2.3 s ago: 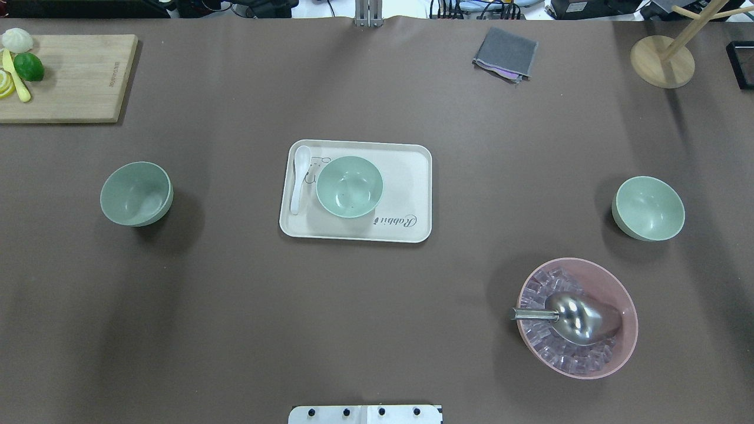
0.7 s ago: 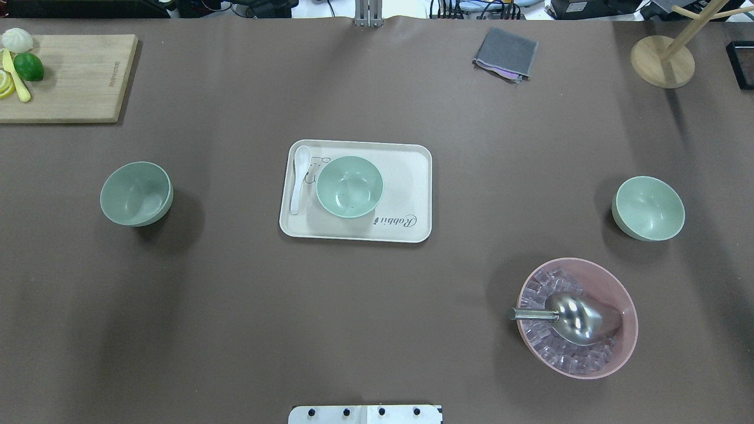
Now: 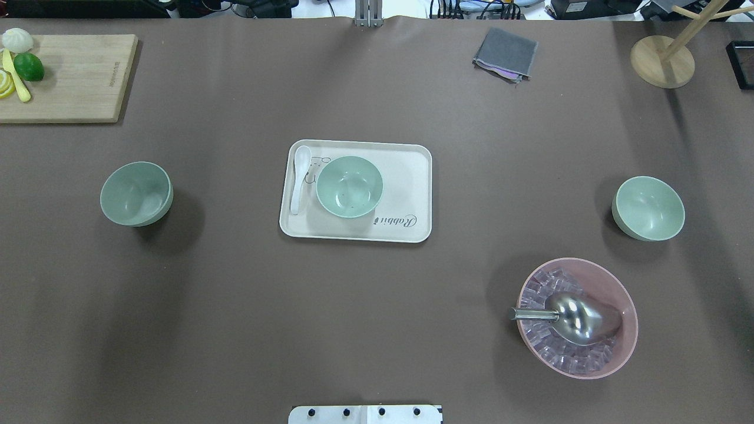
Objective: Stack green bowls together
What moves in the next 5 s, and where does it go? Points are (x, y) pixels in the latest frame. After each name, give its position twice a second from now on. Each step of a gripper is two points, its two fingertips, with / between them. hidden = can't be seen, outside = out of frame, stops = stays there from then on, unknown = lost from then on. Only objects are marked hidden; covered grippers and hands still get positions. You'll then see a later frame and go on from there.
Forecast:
green bowl: (648, 208) (648, 208) (648, 208) (648, 208) (648, 208) (648, 208) (648, 208) (632, 194) (562, 156) (456, 128) (393, 130)
robot's left gripper: outside outside outside outside outside outside outside outside outside (20, 152)/(61, 151) (35, 156)/(76, 156)
robot's right gripper: outside outside outside (725, 162)/outside (661, 172)/(701, 168) (640, 187)/(678, 182) (651, 200)/(675, 197) (657, 198)/(661, 197) (593, 160)/(596, 160) (474, 137)/(476, 138) (393, 145)/(396, 146)

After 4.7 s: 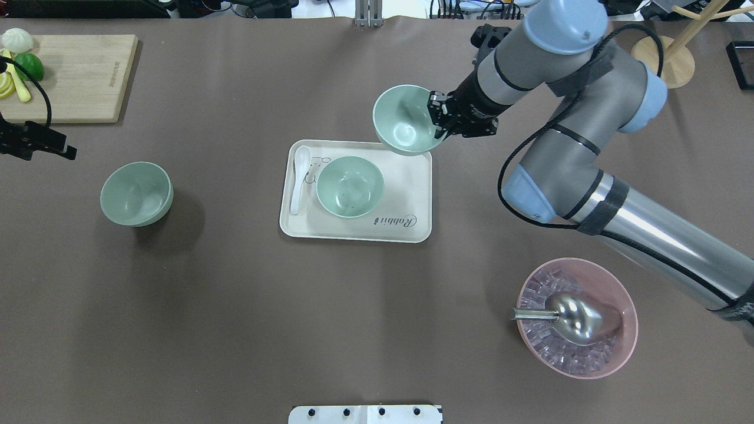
green bowl: (410, 120) (380, 138) (350, 156) (345, 174) (348, 185) stops
green bowl: (137, 194) (137, 194) (137, 194) (137, 194) (137, 194) (137, 194) (137, 194) (141, 193) (166, 182) (240, 160) (315, 154)
robot's left gripper: (30, 154)/(72, 154) (34, 159)/(75, 158) (34, 161)/(76, 157) (34, 161)/(77, 156) (43, 162)/(85, 155) (71, 181)/(113, 174) (80, 191)/(119, 186) (99, 194)/(114, 192) (130, 189)/(132, 189) (204, 158)/(206, 158) (294, 163)/(296, 162)
robot's right gripper: (438, 135)/(440, 136) (375, 161)/(377, 162) (370, 173)/(373, 174) (373, 179)/(376, 179) (359, 174)/(390, 184) (425, 135)/(467, 152) (486, 122)/(528, 137) (504, 123)/(546, 135) (513, 117)/(555, 131) (564, 119)/(605, 128) (592, 126)/(633, 132)

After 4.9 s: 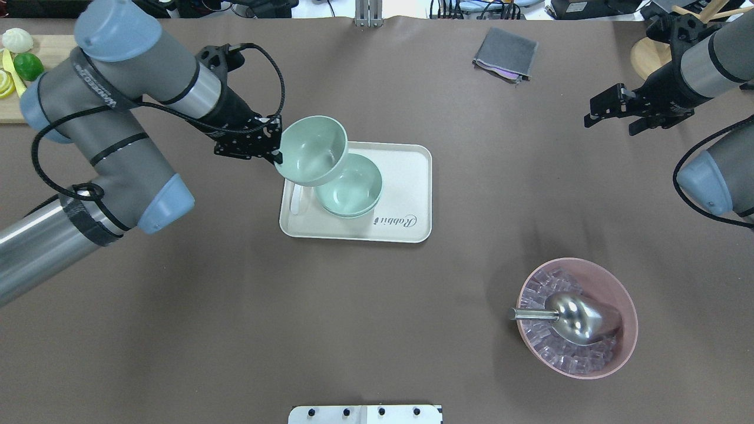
green bowl: (311, 151) (326, 164) (342, 177) stops
robot's left gripper: (275, 159)/(277, 159) (312, 169)/(314, 169) (315, 170)/(318, 169) (296, 169)/(331, 160) (204, 144)/(249, 137) (13, 118)/(60, 136) outside outside outside outside outside
robot's right gripper: (586, 124)/(627, 131) (609, 128)/(650, 132) (617, 124)/(658, 128) (624, 120)/(664, 125) (673, 112)/(715, 113) (752, 116)/outside outside outside outside outside outside

